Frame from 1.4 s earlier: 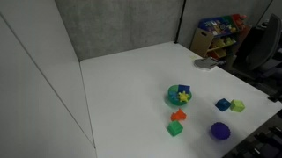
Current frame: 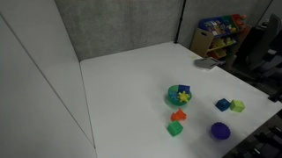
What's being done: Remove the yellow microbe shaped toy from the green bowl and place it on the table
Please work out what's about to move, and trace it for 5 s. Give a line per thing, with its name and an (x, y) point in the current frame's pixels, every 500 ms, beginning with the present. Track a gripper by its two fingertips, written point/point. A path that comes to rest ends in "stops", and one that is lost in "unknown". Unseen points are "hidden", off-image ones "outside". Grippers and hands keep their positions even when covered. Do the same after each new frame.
yellow microbe toy: (183, 97) (183, 97) (183, 97) (183, 97) (183, 97) (183, 97) (183, 97) (183, 97) (182, 93) (186, 83) (197, 77)
gripper: (279, 55)/(268, 61) (254, 59)/(243, 65) (232, 66)/(220, 72) (213, 75)/(202, 81) (200, 82)/(188, 88) (195, 86)/(184, 91) (193, 91)/(182, 96) (189, 95)/(184, 98) (188, 93)/(186, 93) (189, 81)/(187, 82) (203, 73)/(201, 74)

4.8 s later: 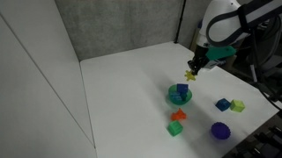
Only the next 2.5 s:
yellow microbe toy: (190, 75) (209, 80) (215, 90) (198, 93) (192, 93) (192, 93)
gripper: (196, 74)/(194, 75) (214, 78)/(212, 79) (221, 90)/(220, 91) (224, 88)/(215, 90) (226, 78)/(213, 82) (236, 64)/(222, 69)

